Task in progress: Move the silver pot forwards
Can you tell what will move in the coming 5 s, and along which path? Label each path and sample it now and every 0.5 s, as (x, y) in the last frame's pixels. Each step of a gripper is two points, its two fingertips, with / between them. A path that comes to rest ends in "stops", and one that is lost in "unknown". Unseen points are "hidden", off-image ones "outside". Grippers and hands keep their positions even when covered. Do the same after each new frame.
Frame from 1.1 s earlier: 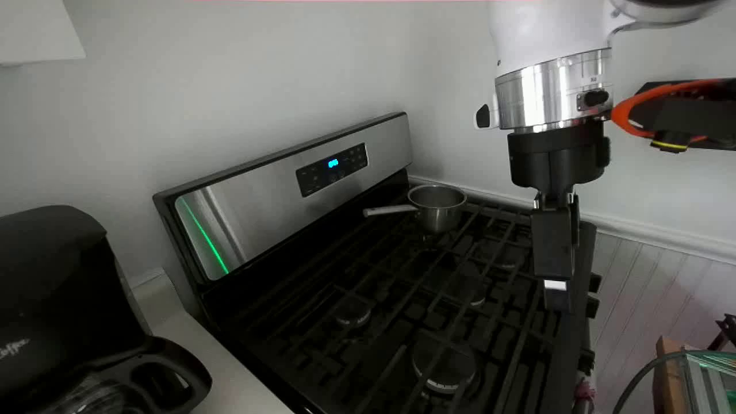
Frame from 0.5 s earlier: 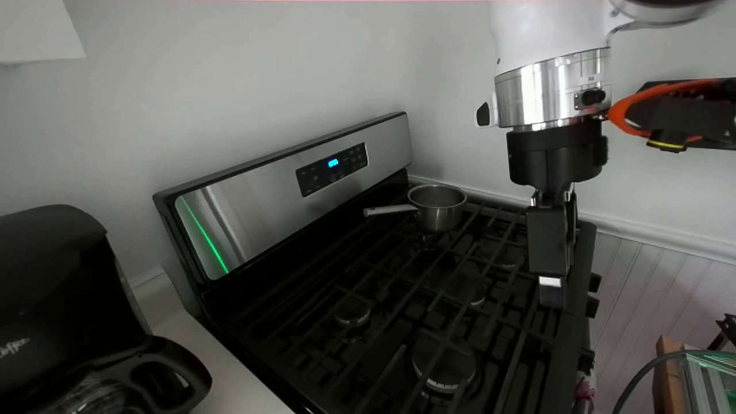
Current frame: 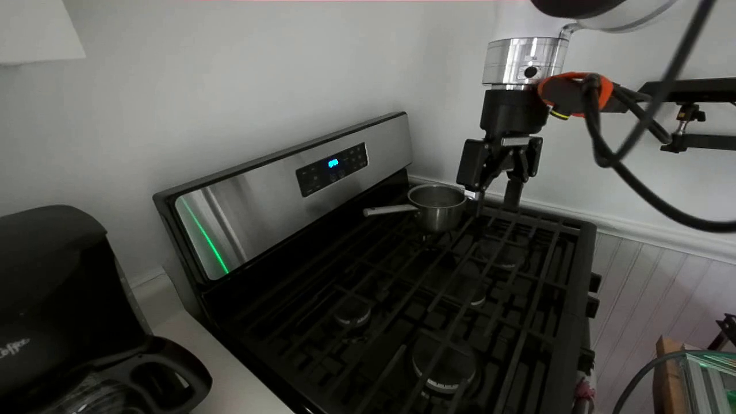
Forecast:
silver pot: (434, 208) (434, 208) (434, 208) (434, 208) (434, 208) (434, 208) (435, 208) (445, 210) (456, 212) (471, 215) (491, 219)
gripper: (511, 206)/(476, 216) (496, 185)/(456, 185) (496, 188)/(455, 187) (497, 197)/(459, 194) (489, 202)/(454, 198) (473, 208)/(447, 203) (466, 212)/(458, 210) (467, 212)/(465, 211) (480, 214)/(478, 213) (503, 220)/(500, 219) (524, 224)/(522, 224)

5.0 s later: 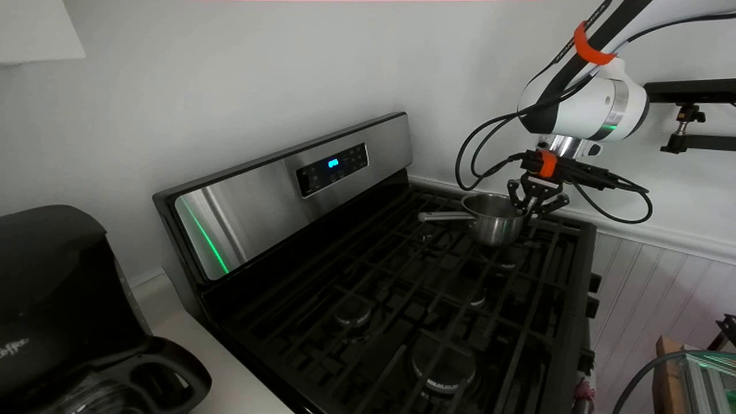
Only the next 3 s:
silver pot: (491, 219) (503, 223) (514, 228) stops
gripper: (524, 224)/(522, 224) (539, 228)/(536, 228) (551, 230)/(549, 230) (553, 231)/(549, 230) (562, 224)/(536, 218) (577, 194)/(534, 187) (579, 164)/(534, 158)

